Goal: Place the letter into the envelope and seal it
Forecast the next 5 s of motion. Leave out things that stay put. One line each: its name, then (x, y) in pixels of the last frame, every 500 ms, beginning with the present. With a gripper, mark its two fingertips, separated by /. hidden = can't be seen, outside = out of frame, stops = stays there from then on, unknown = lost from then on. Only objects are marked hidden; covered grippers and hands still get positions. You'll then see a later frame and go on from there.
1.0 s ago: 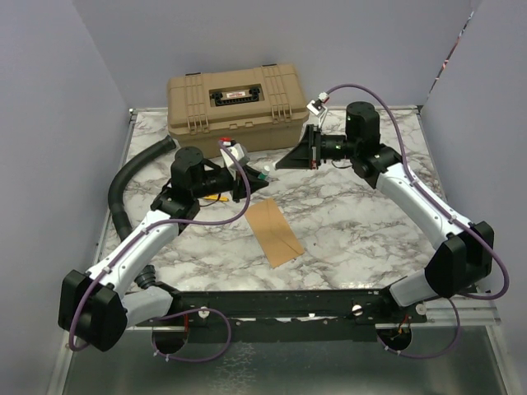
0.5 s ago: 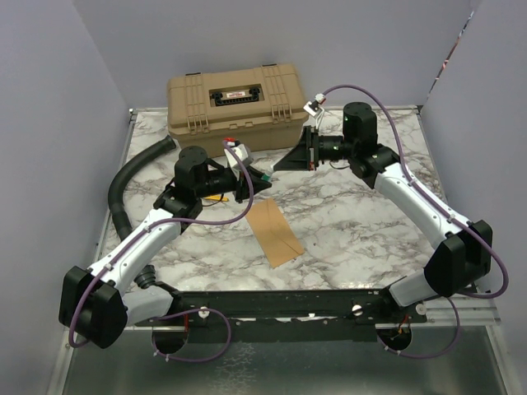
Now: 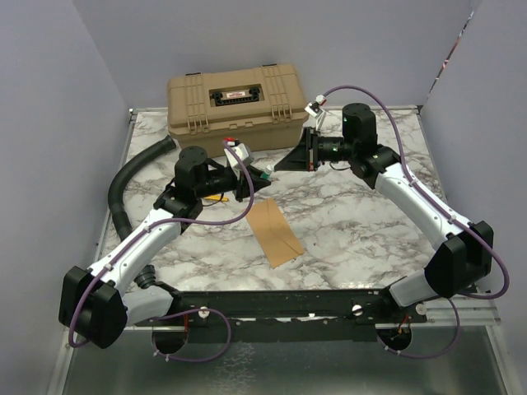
robot's right gripper: (277, 168)/(277, 168) (275, 166)/(275, 166) (274, 167)/(274, 167) (276, 165)/(276, 165) (273, 162)/(273, 162) (274, 164)/(274, 164) (275, 165)/(275, 165) (274, 168)/(274, 168) (274, 173)/(274, 173) (273, 176)/(273, 176) (271, 179)/(272, 179)

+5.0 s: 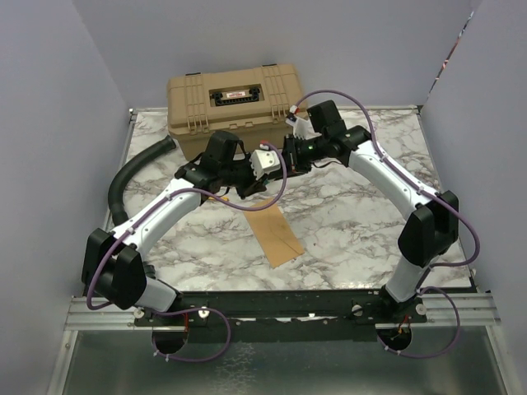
green and white glue stick: (267, 181) (268, 182) (271, 191) (272, 195) (267, 193) (261, 186) hidden hidden hidden hidden (238, 202)
robot's left gripper: (266, 184)/(267, 188) (266, 187)/(268, 191) (268, 198)/(269, 202) (269, 203)/(270, 206) (269, 196)/(270, 200) (262, 189)/(265, 192) (241, 203)/(245, 203) (235, 205)/(243, 206) (227, 188)/(249, 192) (164, 139)/(201, 133) (91, 169)/(128, 154)
robot's right gripper: (271, 179)/(272, 179) (271, 183)/(271, 183) (272, 194)/(272, 194) (271, 198)/(272, 198) (272, 187)/(277, 190) (284, 155)/(300, 163) (288, 167)/(305, 175) (292, 173)/(309, 181) (301, 177)/(320, 186) (328, 157)/(356, 170) (370, 143)/(402, 156)

